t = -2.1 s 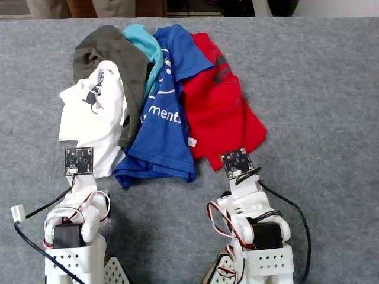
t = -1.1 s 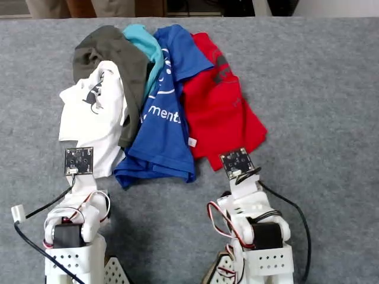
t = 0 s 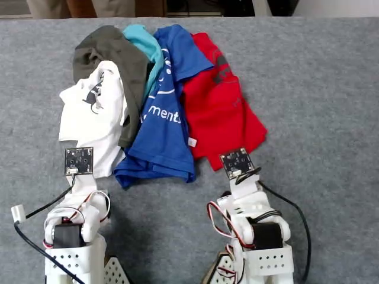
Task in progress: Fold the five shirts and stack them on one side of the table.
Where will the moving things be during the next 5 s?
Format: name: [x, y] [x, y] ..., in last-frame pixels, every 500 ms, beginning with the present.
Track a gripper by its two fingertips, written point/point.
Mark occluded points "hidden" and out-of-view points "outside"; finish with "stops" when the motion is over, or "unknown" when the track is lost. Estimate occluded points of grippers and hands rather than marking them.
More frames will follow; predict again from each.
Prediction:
red shirt: [218, 109] [218, 109] [218, 109] [218, 109] [218, 109] [218, 109] [218, 109] [218, 109] [218, 110] [218, 110] [235, 95]
right gripper: [224, 195]/[246, 189] [223, 195]/[245, 189] [211, 198]/[232, 188] [227, 168]/[253, 162] [225, 118]/[244, 110] [217, 114]/[236, 104] [209, 84]/[229, 73] [200, 92]/[223, 83] [196, 98]/[218, 91] [210, 99]/[218, 97] [241, 76]/[246, 76]

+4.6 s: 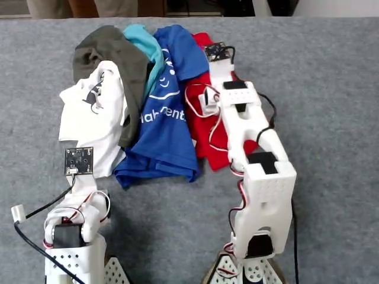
red shirt: [219, 111] [244, 84] [278, 84] [308, 108] [292, 131] [287, 131] stops
right gripper: [213, 99]/[218, 98] [255, 64]/[260, 64] [299, 59]/[304, 60] [332, 78]/[336, 80] [306, 114]/[310, 116] [290, 140]/[295, 141] stops

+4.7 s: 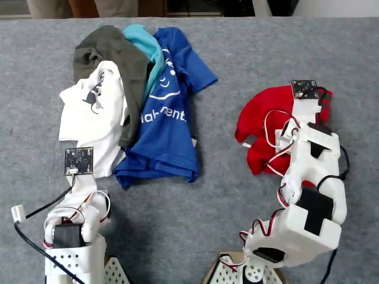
royal blue shirt: [167, 116] [167, 116] [167, 116] [167, 116] [167, 116] [167, 116] [167, 115] [153, 107] [137, 100] [125, 98] [125, 98]
turquoise shirt: [150, 86] [150, 86] [150, 86] [150, 86] [150, 86] [150, 86] [150, 89] [151, 95] [151, 99] stops
dark olive shirt: [116, 80] [116, 80] [116, 80] [116, 80] [116, 80] [116, 80] [117, 81] [117, 85] [118, 89] stops
right gripper: [290, 140]/[295, 141] [290, 140]/[295, 141] [290, 140]/[295, 141] [295, 118]/[320, 122] [257, 83]/[287, 76] [173, 99]/[195, 86] [167, 108]/[181, 98] [146, 92]/[155, 86] [124, 81]/[131, 76] [107, 83]/[129, 64] [127, 50]/[163, 27]

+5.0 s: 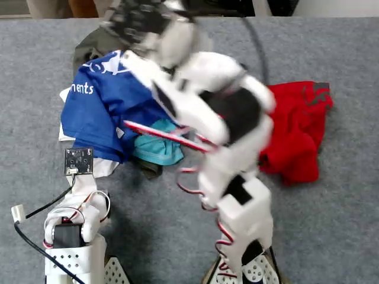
right gripper: [127, 50]/[163, 27] [211, 22]/[259, 10] [262, 5]/[319, 0] [264, 14]/[325, 0] [260, 37]/[320, 13] [252, 60]/[306, 35] [250, 65]/[301, 41] [248, 70]/[295, 48] [259, 72]/[305, 54] [275, 82]/[319, 71] [278, 129]/[309, 124]

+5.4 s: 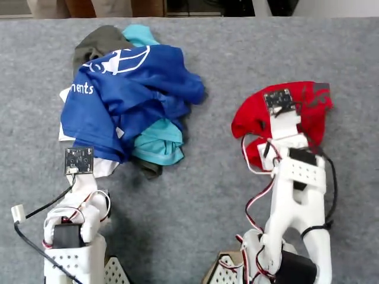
royal blue shirt: [125, 98] [125, 98] [127, 98] [106, 98] [69, 100] [37, 103] [42, 103] [75, 101] [60, 101] [40, 103] [34, 107]
turquoise shirt: [151, 99] [151, 99] [151, 99] [134, 101] [107, 104] [83, 105] [76, 103] [82, 100] [79, 99] [73, 101] [71, 102]
dark olive shirt: [118, 89] [118, 89] [119, 89] [101, 90] [71, 91] [43, 92] [27, 93] hidden [43, 89] [34, 91] [31, 92]
white printed shirt: [95, 118] [95, 118] [95, 120] hidden hidden hidden hidden [25, 114] [16, 120] hidden hidden
left gripper: [83, 200]/[103, 200] [53, 124]/[88, 120] [70, 97]/[112, 94] [66, 99]/[98, 98] [29, 108]/[44, 106] [7, 114]/[12, 110] outside [76, 86]/[81, 85] [54, 101]/[59, 100] [17, 112]/[21, 109] [7, 109]/[24, 102]
right gripper: [265, 154]/[291, 149] [275, 156]/[282, 155] stops

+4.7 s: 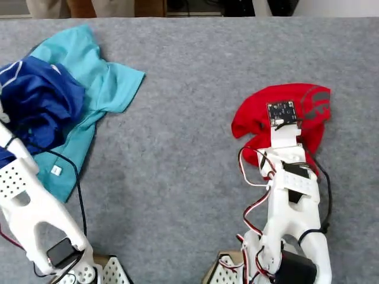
red shirt: [284, 127] [284, 127] [284, 127] [284, 127] [263, 122] [195, 127] [195, 131] [204, 131] [205, 131] [216, 119] [224, 111]
left gripper: [5, 117]/[9, 114] [8, 104]/[33, 94] [12, 90]/[50, 77] [2, 91]/[32, 77] outside outside [50, 153]/[69, 151] [35, 163]/[56, 158] [19, 175]/[39, 166] [17, 179]/[36, 170] [17, 181]/[36, 172]
right gripper: [276, 156]/[281, 156] [276, 156]/[281, 156] [276, 156]/[281, 156] [276, 156]/[281, 155] [239, 120]/[244, 118] [198, 110]/[203, 106] [245, 135]/[249, 131] [265, 136]/[282, 125] [201, 135]/[219, 118] [205, 106]/[215, 97] [217, 81]/[223, 78]

